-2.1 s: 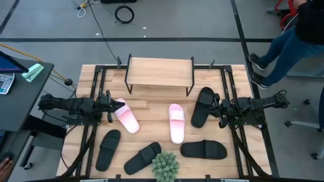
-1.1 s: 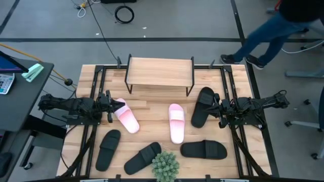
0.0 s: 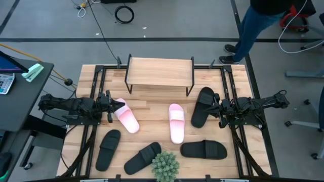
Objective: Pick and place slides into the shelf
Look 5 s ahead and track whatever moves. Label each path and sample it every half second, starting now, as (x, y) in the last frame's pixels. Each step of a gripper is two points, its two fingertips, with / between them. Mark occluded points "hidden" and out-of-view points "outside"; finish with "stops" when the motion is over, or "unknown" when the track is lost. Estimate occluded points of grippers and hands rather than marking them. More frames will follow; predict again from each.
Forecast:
black slide: (108, 150) (108, 150) (108, 150) (108, 150) (108, 150) (108, 150) (108, 150) (108, 149) (108, 140) (109, 137) (112, 131)
robot's left gripper: (125, 104)/(125, 105) (125, 104)/(125, 105) (125, 103)/(125, 104) (125, 102)/(125, 103) (118, 92)/(119, 97) (124, 102)/(125, 106) (117, 135)/(116, 140) (107, 147)/(107, 150) (107, 134)/(107, 137) (109, 133)/(110, 136) (113, 124)/(114, 127)

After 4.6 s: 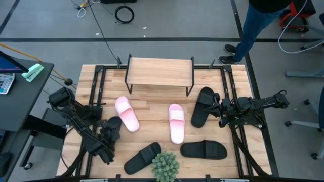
black slide: (109, 136) (113, 130) (113, 129) (123, 131) (129, 110) (136, 89) (142, 68) (137, 67) (135, 68) stops
robot's left gripper: (111, 131)/(112, 134) (113, 123)/(114, 126) (113, 122)/(113, 123) (124, 121)/(124, 121) (137, 90)/(137, 91) (144, 66)/(144, 66) (141, 60)/(141, 61) (137, 59)/(137, 59) (135, 61)/(135, 61) (133, 63)/(134, 67) (134, 72)/(135, 76)

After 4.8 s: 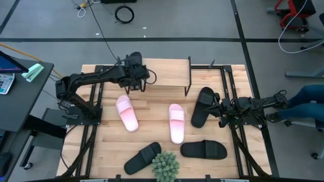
black slide: (143, 158) (143, 158) (143, 158) (143, 158) (143, 158) (143, 158) (146, 155) (147, 153) (147, 146) (145, 132) (154, 88)
robot's left gripper: (135, 69)/(136, 73) (129, 82)/(130, 85) (128, 118)/(127, 121) (135, 145)/(133, 149) (143, 151)/(139, 158) (148, 151)/(145, 157) (149, 147)/(146, 153) (149, 147)/(146, 153) (151, 138)/(151, 140) (147, 123)/(147, 123) (150, 79)/(150, 80)
robot's right gripper: (203, 111)/(203, 110) (207, 108)/(207, 107) (205, 110)/(205, 109) (180, 117)/(179, 117) (172, 119)/(172, 118) (172, 118)/(172, 118) (172, 118)/(172, 118) (172, 119)/(172, 118) (172, 119)/(172, 118) (174, 122)/(174, 121) (174, 121)/(174, 121)

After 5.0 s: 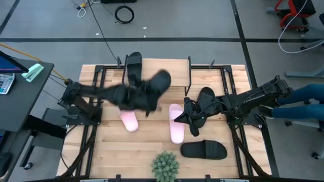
black slide: (154, 88) (154, 70) (151, 65) stops
robot's left gripper: (150, 79)/(150, 80) (146, 58)/(147, 58) (144, 58)/(144, 58) (142, 59)/(146, 62) (142, 68)/(145, 72) (138, 81)/(139, 84) (121, 92)/(121, 93) (124, 96)/(124, 97) (122, 101)/(123, 101) (122, 95)/(122, 95) (122, 95)/(122, 95)
robot's right gripper: (174, 121)/(174, 121) (174, 121)/(174, 121) (174, 121)/(174, 121) (174, 121)/(174, 121) (174, 121)/(174, 121) (172, 118)/(172, 117) (171, 80)/(171, 80) (163, 64)/(163, 64) (163, 64)/(163, 64) (161, 65)/(161, 65) (156, 62)/(156, 62)

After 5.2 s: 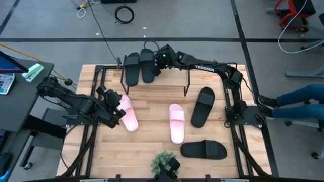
pink slide: (177, 123) (177, 123) (177, 123) (177, 123) (177, 123) (177, 123) (177, 123) (177, 121) (176, 118) (166, 114) (167, 85)
robot's left gripper: (122, 95)/(122, 96) (122, 95)/(122, 95) (124, 109)/(124, 110) (125, 117)/(125, 118) (123, 114)/(124, 117) stops
robot's right gripper: (156, 63)/(156, 63) (156, 67)/(156, 67) (159, 81)/(159, 81) (160, 123)/(160, 123) (170, 127)/(170, 124) (178, 121)/(179, 115) (176, 120)/(176, 114) (178, 119)/(179, 114) (177, 112)/(177, 112) (167, 112)/(167, 112) (170, 72)/(170, 72)

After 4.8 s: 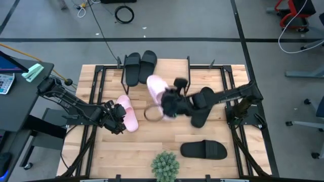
pink slide: (161, 97) (175, 68) (179, 69) (181, 71) stops
robot's left gripper: (123, 113)/(125, 116) (123, 113)/(125, 116) (123, 113)/(125, 116) (123, 113)/(125, 116) (123, 113)/(125, 117) (123, 113)/(125, 117) (122, 111)/(124, 115) (121, 105)/(123, 108) (126, 117)/(126, 117) (119, 107)/(121, 111) (114, 101)/(117, 106)
robot's right gripper: (166, 88)/(166, 87) (178, 61)/(178, 61) (184, 64)/(185, 64) (185, 66)/(186, 63) (177, 73)/(179, 69) (157, 109)/(157, 104) (156, 112)/(155, 106) stops

